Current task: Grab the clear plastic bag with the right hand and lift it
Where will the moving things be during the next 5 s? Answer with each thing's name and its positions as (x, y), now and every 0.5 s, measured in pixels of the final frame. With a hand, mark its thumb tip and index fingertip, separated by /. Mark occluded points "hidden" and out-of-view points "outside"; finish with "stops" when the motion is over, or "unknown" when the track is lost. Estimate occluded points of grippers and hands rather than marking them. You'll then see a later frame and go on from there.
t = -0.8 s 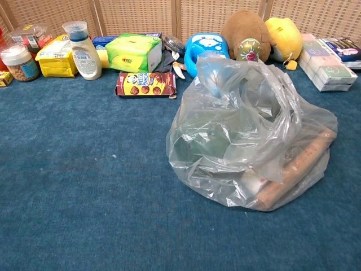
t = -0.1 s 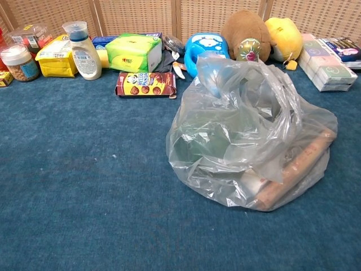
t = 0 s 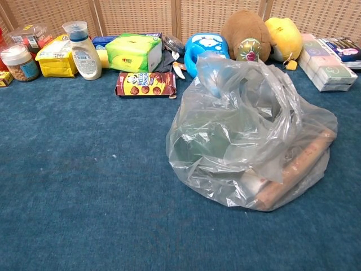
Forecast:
right robot hand: outside outside (360, 34)/(348, 55) (353, 47)/(319, 71) (328, 54)/(283, 78) (307, 50)/(264, 77) (286, 51)/(246, 75) (288, 30)/(233, 61) (306, 0)/(226, 40) (298, 0)/(210, 41) (264, 0)/(186, 60)

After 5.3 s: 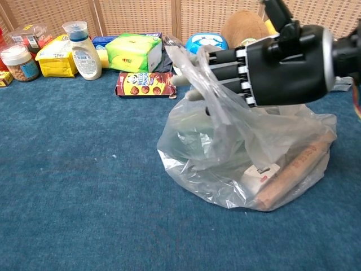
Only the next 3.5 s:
clear plastic bag with items: (245, 138) (244, 137) (246, 129) (249, 122) (253, 114) (260, 100) (238, 75) (230, 61)
right robot hand: (243, 0)/(174, 63) (227, 0)/(168, 59) (236, 0)/(173, 28) (238, 0)/(177, 5) (258, 0)/(198, 0) (271, 0)/(212, 0) outside outside

